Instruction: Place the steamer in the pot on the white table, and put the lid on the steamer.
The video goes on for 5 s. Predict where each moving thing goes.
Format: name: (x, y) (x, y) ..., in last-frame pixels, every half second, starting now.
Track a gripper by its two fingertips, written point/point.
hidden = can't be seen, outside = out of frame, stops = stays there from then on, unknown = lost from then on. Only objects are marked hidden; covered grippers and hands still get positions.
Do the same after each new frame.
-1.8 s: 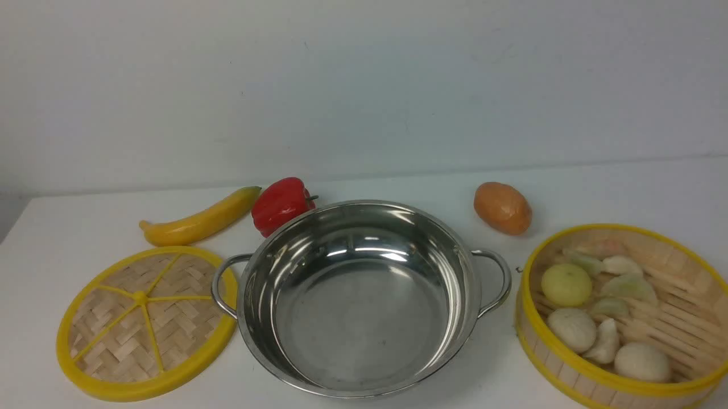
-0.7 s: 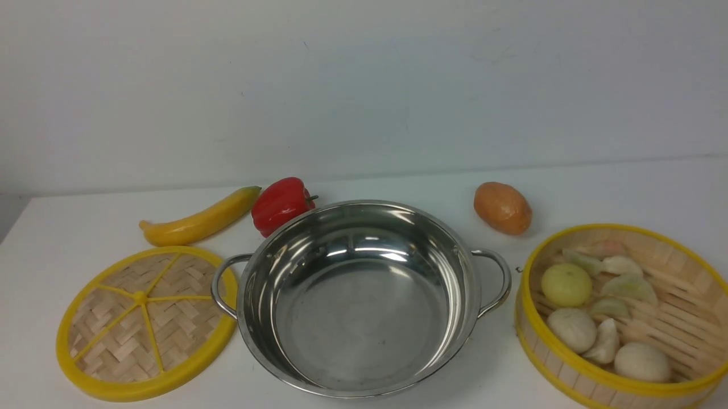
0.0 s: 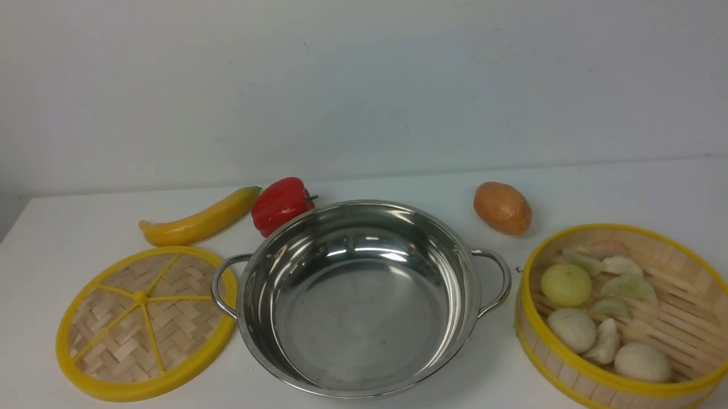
robot's left gripper: outside (29, 374)/(29, 374) (21, 371)/(21, 371) outside (136, 359)/(136, 359) (60, 373)/(60, 373) stops
robot's right gripper: outside outside outside outside outside outside outside outside (725, 289)/outside (699, 318)/outside (713, 319)/(724, 320)

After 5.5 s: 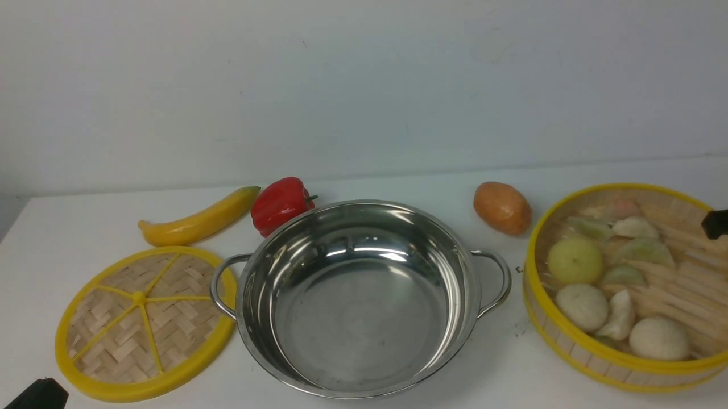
bamboo steamer with dumplings: (637, 286) (542, 245) (447, 204) (391, 212) (375, 249) (362, 281) (362, 296) stops
robot's left gripper: (56, 377)/(56, 377) (56, 377)/(56, 377) (56, 377)/(56, 377) (56, 377)/(56, 377) (56, 377)/(56, 377) (56, 377)/(56, 377) (56, 377)/(56, 377) (53, 375)/(53, 375) (36, 363)/(36, 363) (131, 343)/(131, 343) (113, 314)/(113, 314)
robot's right gripper: outside outside (588, 159)/(591, 159) (441, 204)/(444, 204) (452, 237)/(456, 237) (448, 260)/(451, 260) (430, 265)/(455, 263) (425, 222)/(476, 217) (677, 76)/(678, 76) outside outside

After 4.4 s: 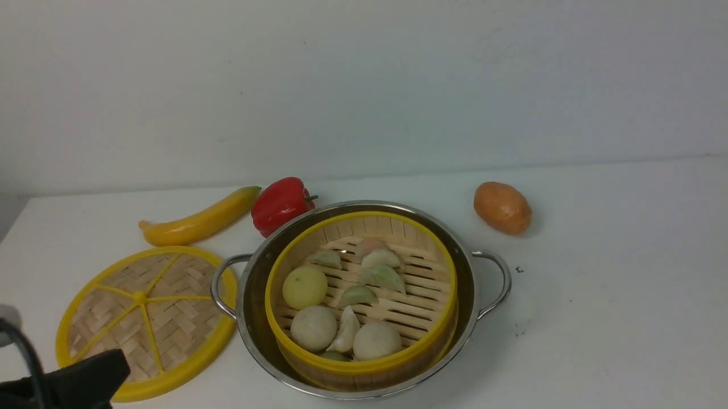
woven lid with yellow rim: (147, 323) (147, 323) (147, 323) (148, 322) (149, 322) (123, 308) (102, 293) (202, 282) (303, 270) (368, 266) (375, 269)
robot's left gripper: (122, 346)/(122, 346) (124, 313)/(124, 313) (109, 289)/(113, 288) (124, 294)/(163, 281) (137, 287)/(172, 280) (152, 284)/(162, 282) (92, 249)/(105, 248) (160, 190)/(173, 189) (342, 206)/(353, 207) (372, 223)/(382, 225) (379, 221)/(390, 224)

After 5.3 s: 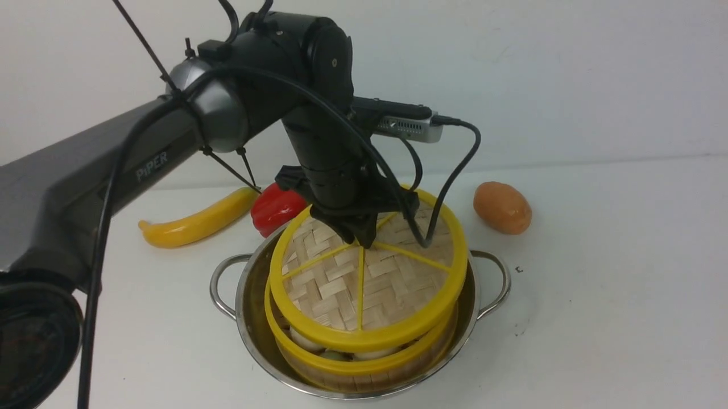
woven lid with yellow rim: (369, 268) (364, 280) (361, 291) stops
robot's left gripper: (372, 225)/(383, 228) (373, 236)/(384, 238) (368, 247)/(378, 249) (368, 249)/(379, 252) (353, 243)/(395, 252) (332, 245)/(335, 246) (303, 312)/(303, 312) (293, 286)/(293, 286) (365, 236)/(365, 236) (386, 229)/(386, 229) (413, 188)/(413, 188)

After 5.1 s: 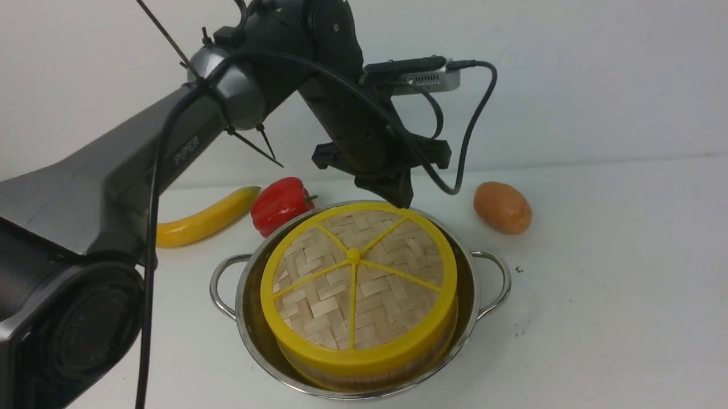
robot's left gripper: (421, 187)/(421, 187) (386, 113)/(386, 113) (440, 191)/(440, 191) (311, 178)/(311, 178) (175, 222)/(183, 226) (166, 274)/(192, 293) (80, 306)/(81, 306) outside outside outside outside

